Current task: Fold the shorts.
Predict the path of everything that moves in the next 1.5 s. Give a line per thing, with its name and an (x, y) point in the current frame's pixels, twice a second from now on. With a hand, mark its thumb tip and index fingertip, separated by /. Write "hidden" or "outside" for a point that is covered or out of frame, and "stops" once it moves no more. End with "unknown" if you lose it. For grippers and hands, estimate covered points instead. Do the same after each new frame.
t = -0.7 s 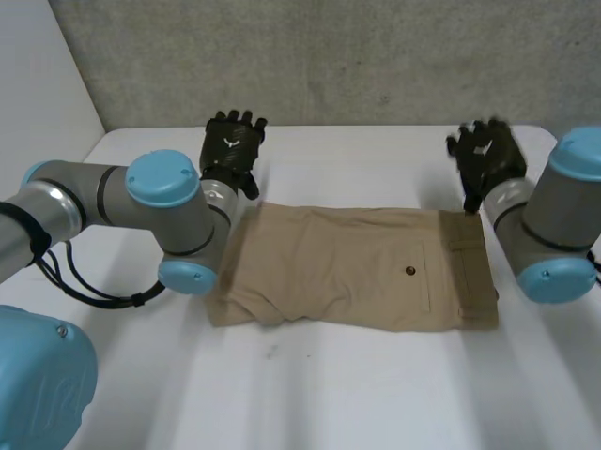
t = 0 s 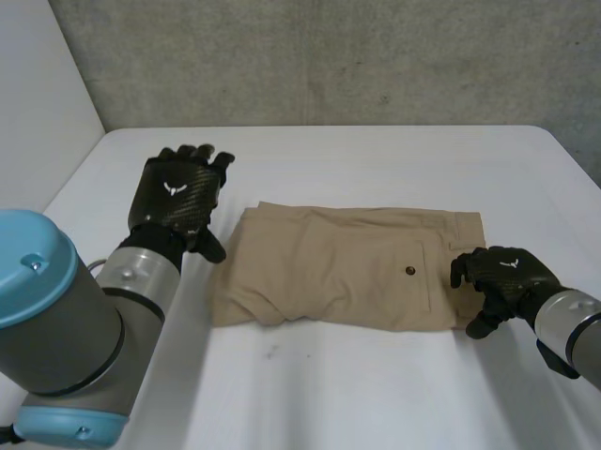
khaki shorts: (352, 267) (364, 271) (374, 274) (344, 286)
left black robot hand: (221, 258)/(231, 157) (219, 273)/(230, 173) (211, 268)/(221, 165) (247, 253)/(258, 152)
right black robot hand: (471, 334)/(455, 285) (490, 302)/(485, 283) (396, 285)/(388, 273) (344, 264)/(319, 208)

